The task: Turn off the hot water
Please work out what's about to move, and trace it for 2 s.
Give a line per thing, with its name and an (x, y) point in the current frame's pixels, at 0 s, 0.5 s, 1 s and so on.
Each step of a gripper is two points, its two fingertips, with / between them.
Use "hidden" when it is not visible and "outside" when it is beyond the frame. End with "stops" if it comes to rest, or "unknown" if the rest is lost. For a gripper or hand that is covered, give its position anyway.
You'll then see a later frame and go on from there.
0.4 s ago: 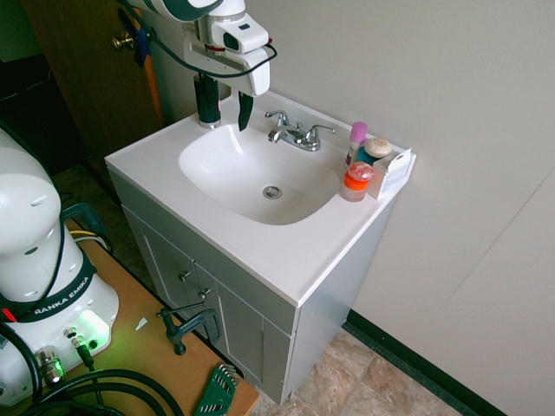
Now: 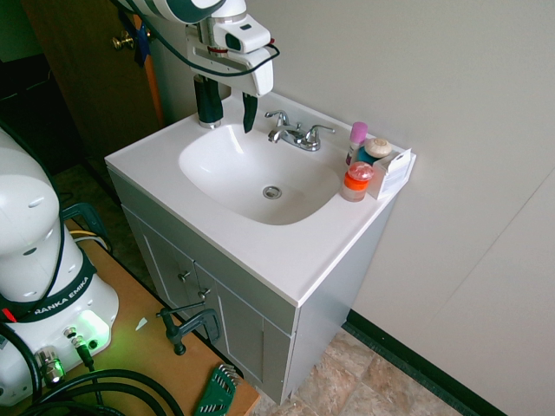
gripper: (250, 129)/(225, 116) (284, 126)/(260, 120) (296, 116)/(272, 112) (295, 117)/(272, 114) (298, 113)/(276, 110)

